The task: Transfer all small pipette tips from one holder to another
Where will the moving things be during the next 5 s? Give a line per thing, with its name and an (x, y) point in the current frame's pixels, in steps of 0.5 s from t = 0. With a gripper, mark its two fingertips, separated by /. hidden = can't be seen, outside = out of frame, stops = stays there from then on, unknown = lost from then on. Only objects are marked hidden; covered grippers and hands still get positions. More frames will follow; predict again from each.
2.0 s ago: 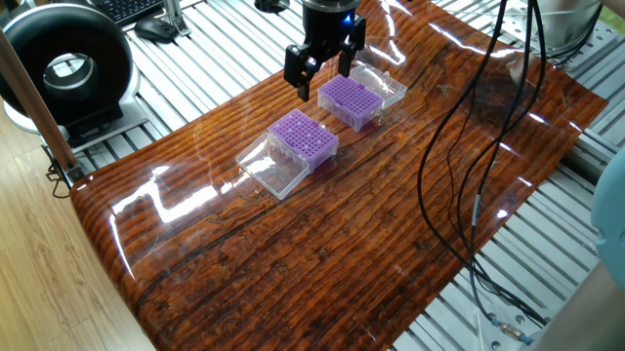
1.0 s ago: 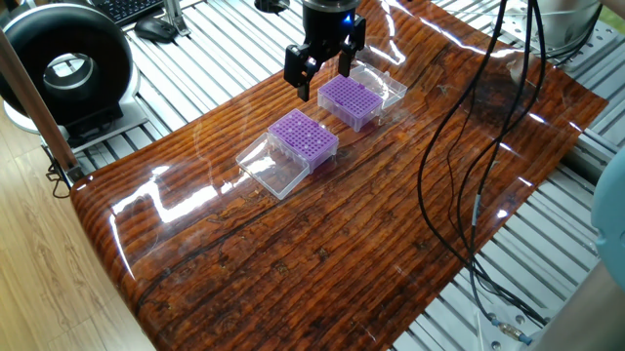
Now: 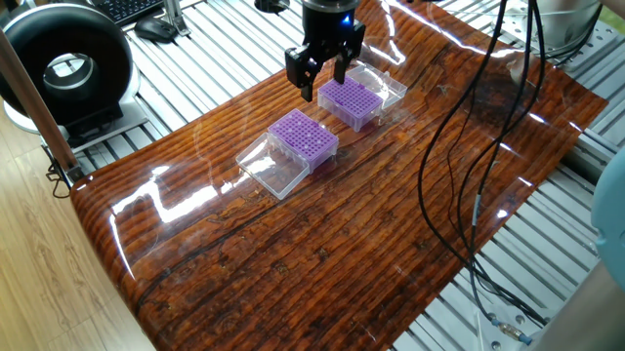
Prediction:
gripper: (319, 96)/(319, 96) (318, 96)/(318, 96) (318, 96)/(318, 96) (311, 98)/(324, 94) (312, 105)/(338, 95) (313, 106)/(341, 95) (312, 107)/(344, 94) (312, 110)/(344, 96) (313, 110)/(343, 97) (308, 107)/(334, 96) (309, 107)/(331, 98)

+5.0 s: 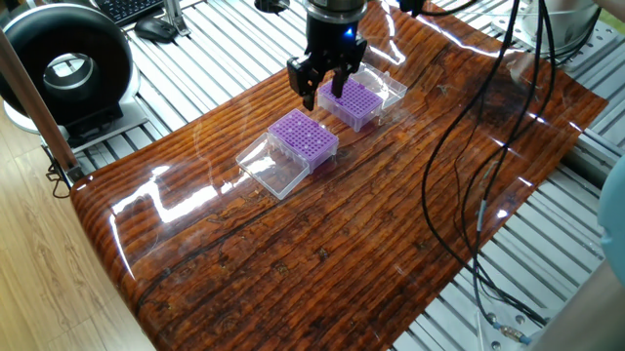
gripper: (308, 106)/(332, 96) (309, 107)/(330, 98) (307, 109)/(326, 100) (304, 111)/(321, 103) (301, 114)/(315, 106) (298, 118)/(312, 112) (298, 119)/(311, 112) (298, 120)/(311, 113) (299, 120)/(312, 114) (303, 123)/(316, 117) (307, 128)/(321, 122)

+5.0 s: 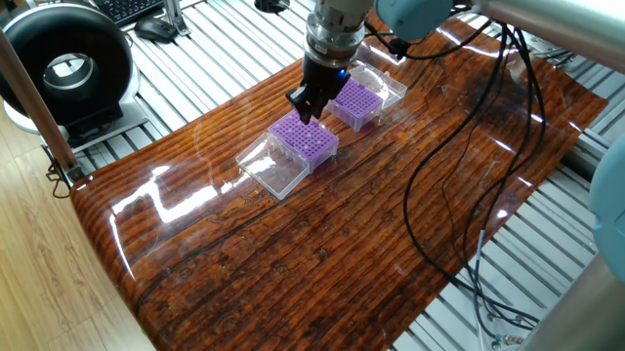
gripper: (304, 126)/(318, 119) (313, 129)/(327, 123) (317, 129)/(331, 123) (317, 133)/(330, 127) (312, 138)/(325, 132) (311, 140)/(324, 134) (312, 143)/(324, 137) stops

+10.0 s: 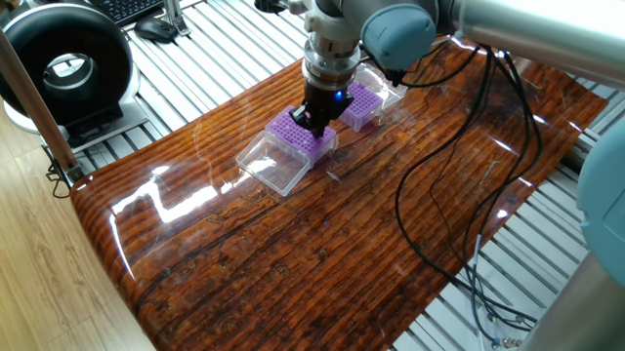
small clear pipette tip: (318, 140) (318, 140) (318, 140) (317, 138) (317, 138) (320, 130) (320, 130) (320, 130) (320, 130) (342, 121) (349, 116)
gripper: (315, 134)/(316, 134) (315, 133)/(316, 132) (315, 130)/(316, 130) (317, 126)/(317, 126) (317, 122)/(318, 122) (318, 119)/(319, 119) (324, 115)/(325, 115) (333, 112)/(334, 111) (336, 113)/(337, 113) (340, 115)/(340, 115) (346, 112)/(346, 112)

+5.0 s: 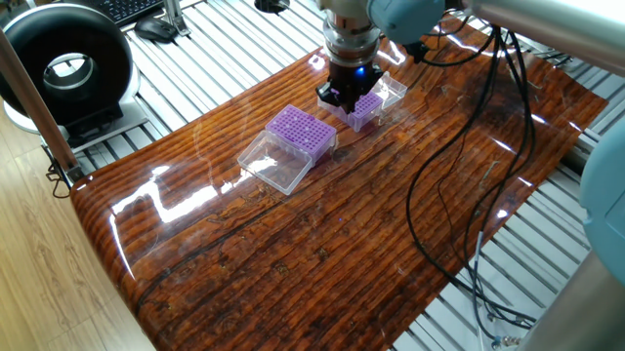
small clear pipette tip: (349, 116) (349, 116) (349, 116) (349, 116) (349, 116) (349, 116) (349, 116) (367, 103) stops
gripper: (347, 111)/(347, 111) (347, 110)/(347, 110) (348, 110)/(348, 110) (354, 106)/(355, 105) (361, 100)/(361, 100) (364, 99)/(364, 98) (364, 99)/(364, 99) (362, 101)/(362, 101) (363, 99)/(363, 99) (366, 97)/(366, 97) (367, 95)/(368, 95)

